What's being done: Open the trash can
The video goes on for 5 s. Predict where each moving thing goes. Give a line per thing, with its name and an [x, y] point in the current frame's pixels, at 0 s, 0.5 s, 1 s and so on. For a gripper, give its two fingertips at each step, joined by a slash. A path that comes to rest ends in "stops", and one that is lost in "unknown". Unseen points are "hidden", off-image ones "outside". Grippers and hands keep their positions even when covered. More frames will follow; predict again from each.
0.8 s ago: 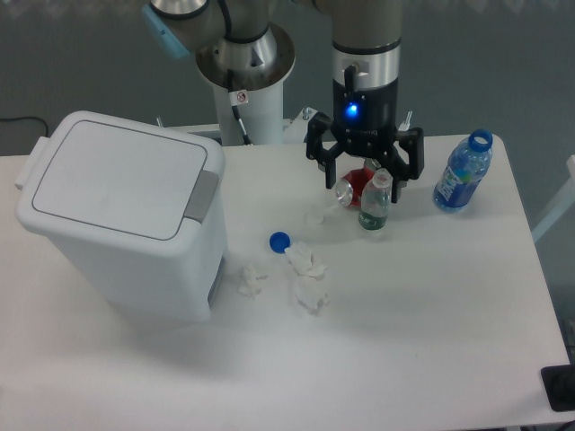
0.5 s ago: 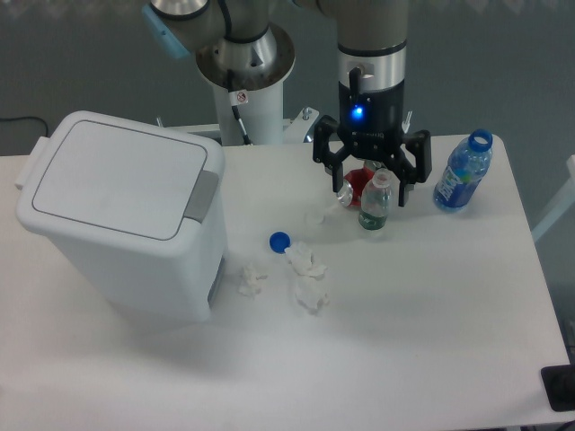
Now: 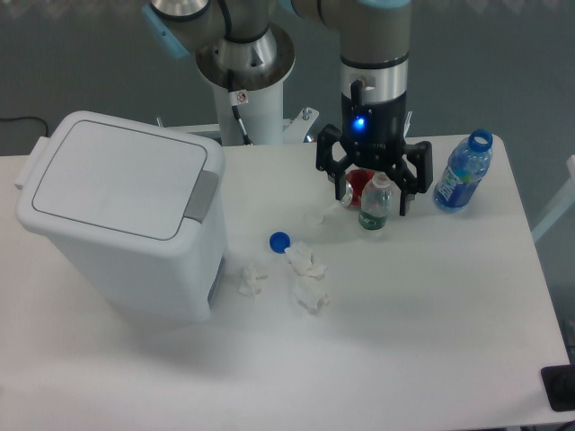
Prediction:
gripper: [405, 210]/[347, 195] [396, 223]/[341, 207] [383, 226]/[326, 213] [362, 227]/[300, 216] [328, 220]/[264, 209] [293, 220]/[228, 208] [268, 224]/[204, 210] [271, 223]/[207, 210] stops

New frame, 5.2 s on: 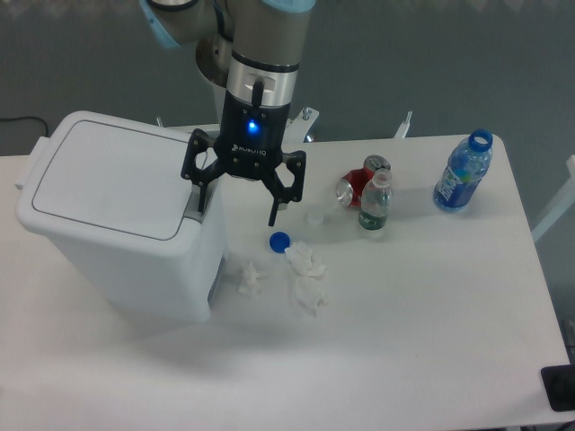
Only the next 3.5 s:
white trash can lid: [119, 179] [119, 179] [119, 179] [119, 179] [87, 150] [69, 136] [44, 129] [43, 129]
gripper: [272, 221]/[209, 208] [271, 222]/[209, 209] [272, 224]/[210, 210] [273, 225]/[211, 211] [274, 225]/[212, 212] [274, 226]/[212, 212] [287, 221]/[223, 208] [335, 216]/[274, 198]

